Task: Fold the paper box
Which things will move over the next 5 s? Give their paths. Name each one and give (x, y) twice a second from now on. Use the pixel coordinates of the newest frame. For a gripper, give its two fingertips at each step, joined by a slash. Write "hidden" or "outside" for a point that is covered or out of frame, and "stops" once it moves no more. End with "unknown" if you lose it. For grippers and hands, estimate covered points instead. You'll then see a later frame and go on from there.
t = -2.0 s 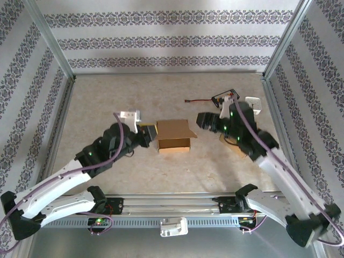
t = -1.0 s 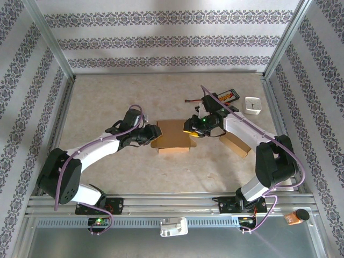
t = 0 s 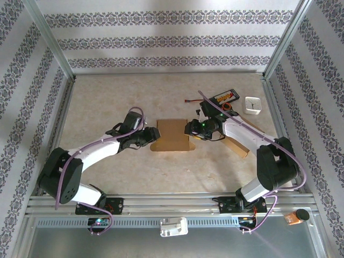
brown cardboard box with hinged lid: (173, 136) (172, 137) (172, 139) (172, 139) (172, 139) (171, 139) (170, 139) (171, 138) (170, 135) (168, 132) (165, 129)
robot's left gripper: (154, 138)/(159, 136) (152, 137)/(161, 134) (154, 140)/(162, 138) (150, 136)/(160, 133) (148, 135)/(160, 133) (148, 135)/(160, 133) (147, 135)/(160, 133) (147, 136)/(160, 133) (151, 133)/(161, 127) (161, 128)/(165, 124) (156, 123)/(160, 117)
robot's right gripper: (186, 133)/(193, 136) (184, 131)/(194, 134) (185, 137)/(194, 139) (184, 136)/(192, 137) (187, 130)/(193, 131) (187, 134)/(191, 135) (185, 134)/(190, 135) (185, 135)/(187, 136) (187, 136)/(188, 137) (184, 137)/(187, 138) (171, 133)/(183, 122)

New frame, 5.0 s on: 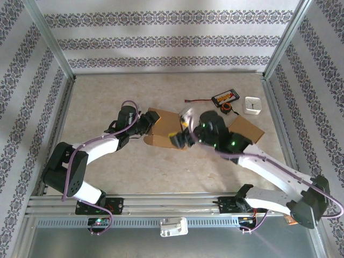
robot's left gripper: (156, 123)/(160, 117) (151, 122)/(154, 114) (149, 121)/(152, 113) (121, 95)/(133, 92) (122, 110)/(140, 124) (121, 116)/(138, 132) (126, 117)/(143, 129) (130, 119)/(143, 120) (135, 122)/(146, 123) (139, 125)/(149, 129) (142, 127)/(149, 131)
robot's right gripper: (170, 134)/(182, 123) (163, 143)/(169, 124) (162, 131)/(164, 124) (175, 128)/(176, 121) (171, 134)/(172, 127) (165, 140)/(165, 127) (162, 126)/(166, 113) (181, 125)/(189, 122) (182, 124)/(185, 123) stops

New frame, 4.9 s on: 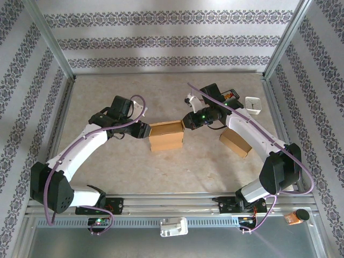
robot's left gripper: (142, 128)/(149, 131) (142, 127)/(146, 129) (143, 126)/(145, 126) (144, 125)/(145, 125) (144, 125)/(145, 125) (144, 125)/(145, 125) (144, 125)/(145, 125) (143, 125)/(144, 125) (144, 128)/(145, 128) (140, 130)/(144, 130) (138, 124)/(142, 122)
robot's right gripper: (184, 124)/(184, 124) (184, 124)/(184, 124) (182, 122)/(183, 122) (180, 121)/(181, 121) (179, 120)/(179, 120) (179, 119)/(179, 119) (179, 120)/(179, 120) (179, 121)/(179, 121) (179, 121)/(179, 121) (179, 126)/(182, 126) (181, 117)/(184, 118)

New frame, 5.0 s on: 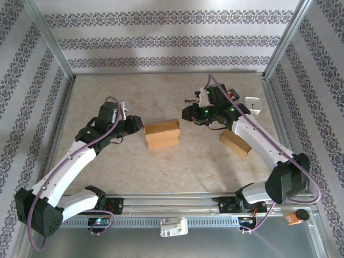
brown cardboard box with hinged lid: (162, 134) (163, 134) (163, 134) (163, 134) (164, 135) (164, 135) (164, 134) (167, 142) (168, 158) (170, 157) (178, 142)
robot's left gripper: (138, 124)/(142, 122) (142, 127)/(145, 124) (143, 130)/(144, 128) (143, 127)/(146, 124) (147, 132)/(148, 131) (140, 133)/(145, 130) (143, 136)/(148, 133) (148, 139)/(150, 137) (144, 156)/(153, 154) (155, 158)/(162, 157) (164, 139)/(170, 138)
robot's right gripper: (181, 117)/(184, 118) (178, 118)/(180, 119) (179, 122)/(180, 123) (178, 116)/(182, 117) (179, 125)/(181, 125) (178, 122)/(183, 123) (176, 122)/(184, 124) (179, 130)/(183, 131) (191, 149)/(204, 152) (180, 158)/(186, 160) (187, 137)/(193, 140)

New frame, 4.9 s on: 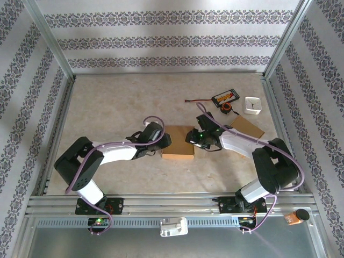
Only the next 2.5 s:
robot's left gripper: (164, 142)/(169, 141) (156, 135)/(172, 132) (112, 122)/(133, 121) (88, 132)/(108, 129) (99, 125)/(116, 124) (100, 120)/(118, 120)
robot's right gripper: (187, 141)/(193, 143) (182, 128)/(197, 133) (228, 108)/(244, 117) (222, 120)/(240, 121) (222, 116)/(240, 116) (222, 116)/(240, 116)

